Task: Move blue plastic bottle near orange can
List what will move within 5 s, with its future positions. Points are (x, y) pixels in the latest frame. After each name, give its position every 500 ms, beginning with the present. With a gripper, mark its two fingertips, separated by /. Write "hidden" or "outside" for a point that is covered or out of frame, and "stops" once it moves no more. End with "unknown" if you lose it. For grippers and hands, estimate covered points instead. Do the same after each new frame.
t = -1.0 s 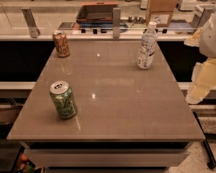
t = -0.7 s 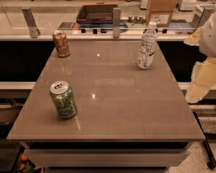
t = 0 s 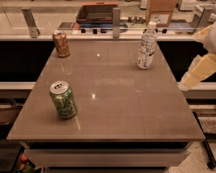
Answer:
clear plastic bottle with blue label: (147, 47) (147, 47) (147, 47) (147, 47) (147, 47) (147, 47) (147, 47) (148, 45) (147, 45) (145, 44) (141, 41)
robot gripper with yellow fingers: (182, 88)/(192, 37) (171, 79)/(192, 36) (159, 72)/(185, 34) (151, 66)/(180, 33) (145, 62)/(175, 35) (141, 59)/(167, 37) (139, 54)/(158, 36) (142, 49)/(148, 41) (141, 49)/(147, 41) (139, 48)/(145, 40) (135, 45)/(141, 36)

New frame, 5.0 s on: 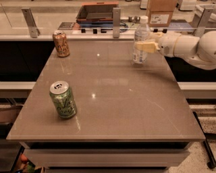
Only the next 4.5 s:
clear plastic bottle with blue label: (141, 41) (134, 34) (123, 32) (111, 32) (100, 33) (91, 32) (82, 33) (81, 37) (83, 41) (82, 41)
robot gripper with yellow fingers: (135, 45)/(141, 36) (127, 38)/(133, 29) (117, 36)/(123, 28) (105, 36)/(111, 28) (93, 38)/(99, 29) (84, 37)/(90, 28) (76, 38)/(81, 29) (74, 42)/(79, 32) (76, 44)/(81, 35) (75, 45)/(80, 35)

